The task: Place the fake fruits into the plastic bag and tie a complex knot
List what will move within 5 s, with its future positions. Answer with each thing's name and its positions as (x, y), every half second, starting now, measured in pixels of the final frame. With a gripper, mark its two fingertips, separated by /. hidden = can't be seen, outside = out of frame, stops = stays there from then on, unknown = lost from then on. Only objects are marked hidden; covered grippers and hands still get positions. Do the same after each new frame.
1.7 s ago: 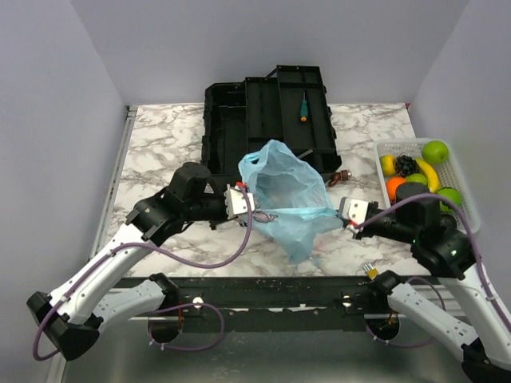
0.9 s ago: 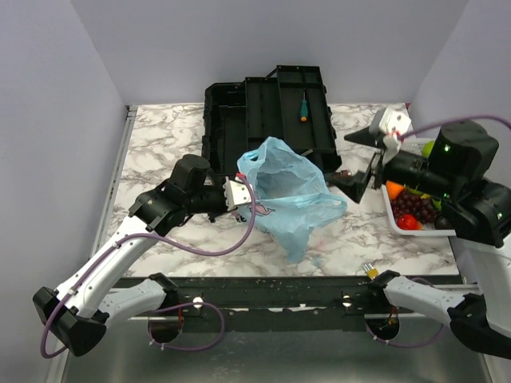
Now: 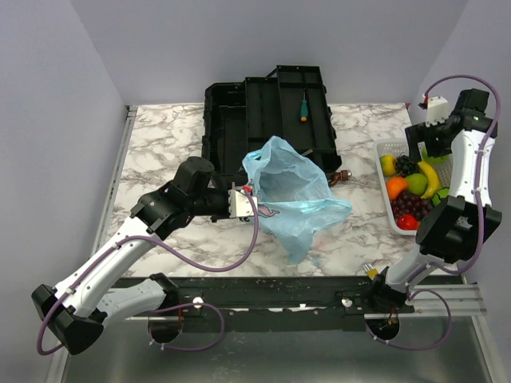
small green striped watermelon: (445, 199) (445, 199) (445, 199) (371, 129) (292, 184) (279, 204) (285, 205) stops
robot's left gripper: (245, 205)/(245, 205) (247, 204)/(247, 204) (247, 203)/(247, 204) (248, 204)/(248, 205) (246, 209)/(246, 209) (245, 215)/(245, 216) stops
robot's right gripper: (410, 159)/(439, 152) (435, 197)/(463, 186) (435, 206)/(457, 196) (386, 121)/(404, 108) (282, 200)/(285, 183) (286, 218)/(293, 196) (284, 175)/(295, 146) (378, 127)/(405, 115) (416, 152)/(445, 143) (418, 158)/(445, 148) (425, 147)/(442, 140)

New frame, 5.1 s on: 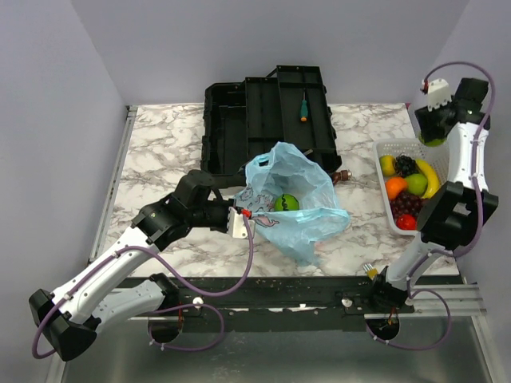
green apple: (433, 134) (318, 174) (287, 210) hidden hidden hidden hidden hidden hidden hidden hidden
bunch of red grapes: (414, 207) (414, 207) (414, 207) (414, 207) (414, 207) (414, 207) (414, 207) (418, 195) (427, 162) (409, 122) (308, 170)
robot's right gripper: (422, 135)/(440, 127) (296, 157)/(303, 139) (292, 230)/(295, 213) (287, 224)/(292, 196) (287, 169)/(301, 140) (393, 143)/(420, 133) (402, 203)/(426, 193) (406, 208)/(425, 199) (424, 179)/(424, 179) (410, 101)/(411, 101) (304, 160)/(304, 160)

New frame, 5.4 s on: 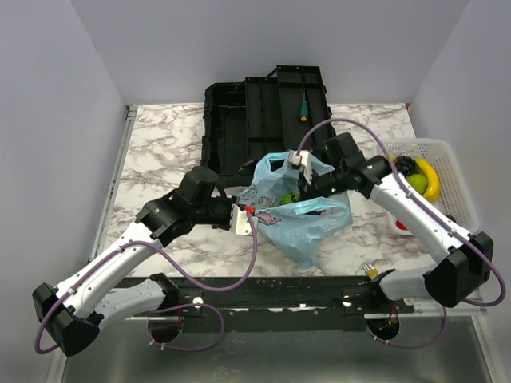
light blue plastic bag: (295, 207) (296, 212) (291, 212) (291, 212) (294, 213) (296, 213) (296, 219) (271, 208) (263, 206) (258, 206) (258, 207)
small green striped watermelon: (292, 202) (296, 199) (296, 201) (296, 201) (296, 201) (296, 201) (289, 202) hidden (240, 215) stops
robot's left gripper: (247, 213)/(247, 213) (246, 216)/(246, 217) (246, 219)/(246, 220) (248, 218)/(248, 218) (247, 176)/(250, 202) (259, 151)/(271, 163) (258, 185)/(258, 185) (196, 165)/(196, 166) (180, 150)/(200, 163) (253, 147)/(261, 182) (290, 150)/(291, 178)
robot's right gripper: (294, 211)/(294, 211) (290, 213)/(294, 191) (300, 194)/(306, 163) (317, 238)/(316, 218) (329, 226)/(329, 225) (336, 227)/(336, 226) (340, 202)/(340, 202) (319, 138)/(319, 138) (296, 144)/(296, 143) (282, 150)/(282, 145) (282, 158)/(284, 140)

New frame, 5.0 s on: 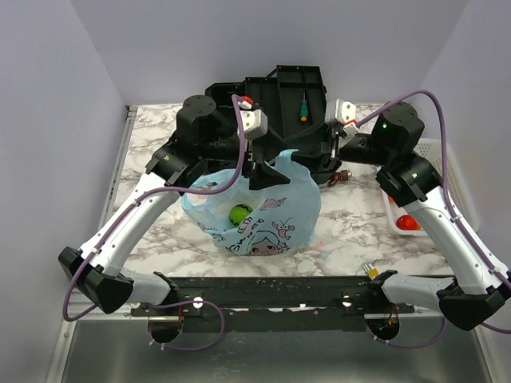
light blue plastic bag: (258, 207) (258, 206) (258, 206) (258, 210) (260, 213) (259, 207) (256, 202) (256, 205) (260, 209) (263, 214) (269, 218)
robot's left gripper: (289, 147)/(290, 178) (286, 162)/(286, 164) (285, 161)/(285, 162) (272, 130)/(274, 163) (285, 169)/(285, 172) (282, 157)/(283, 157) (280, 144)/(281, 144) (270, 155)/(270, 155) (243, 137)/(261, 157) (237, 185)/(243, 194) (244, 233)/(244, 233)
robot's right gripper: (282, 156)/(283, 142) (297, 169)/(311, 137) (283, 173)/(292, 159) (285, 179)/(285, 178) (283, 186)/(283, 184) (287, 176)/(303, 156) (260, 157)/(280, 145) (265, 184)/(268, 181) (266, 191)/(266, 191) (267, 196)/(267, 196) (272, 198)/(272, 198)

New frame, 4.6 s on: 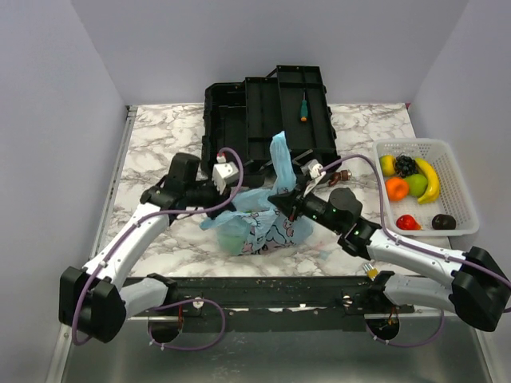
light blue plastic bag: (264, 215) (271, 219) (275, 221) (271, 222) (270, 222) (270, 223) (270, 219) stops
robot's left gripper: (236, 208)/(237, 210) (244, 238)/(244, 238) (240, 227)/(240, 229) (207, 181)/(224, 203) (213, 225)/(225, 224) (220, 210)/(221, 210) (218, 208)/(219, 208) (219, 204)/(220, 204) (219, 204)/(219, 204) (202, 195)/(216, 205) (220, 206)/(220, 207)
robot's right gripper: (270, 195)/(270, 195) (274, 197)/(274, 197) (283, 202)/(284, 202) (286, 203)/(286, 203) (286, 202)/(286, 202) (286, 206)/(287, 206) (275, 204)/(294, 191) (273, 197)/(286, 168) (230, 229)/(232, 197) (230, 213)/(230, 213) (227, 213)/(229, 205)

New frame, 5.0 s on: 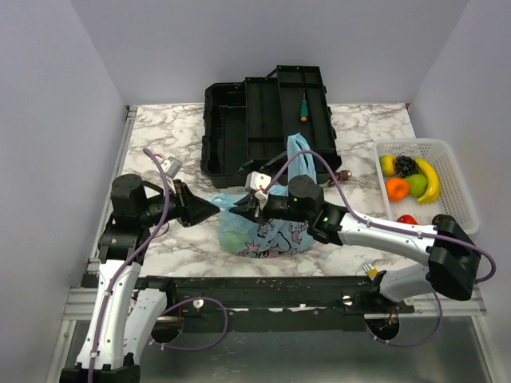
robot's left gripper: (218, 206)/(220, 207) (215, 204)/(224, 211) (218, 197)/(221, 198) (219, 204)/(219, 204) (222, 202)/(222, 202) (218, 202)/(218, 202) (193, 188)/(210, 196) (206, 205)/(222, 207) (223, 198)/(233, 199) (234, 193)/(235, 193) (233, 194)/(234, 194)
robot's right gripper: (228, 211)/(229, 207) (227, 206)/(227, 206) (227, 210)/(227, 210) (217, 214)/(225, 183) (227, 231)/(227, 226) (232, 224)/(232, 224) (236, 224)/(236, 224) (236, 219)/(236, 219) (235, 218)/(235, 217) (234, 218)/(234, 217) (230, 228)/(235, 201)

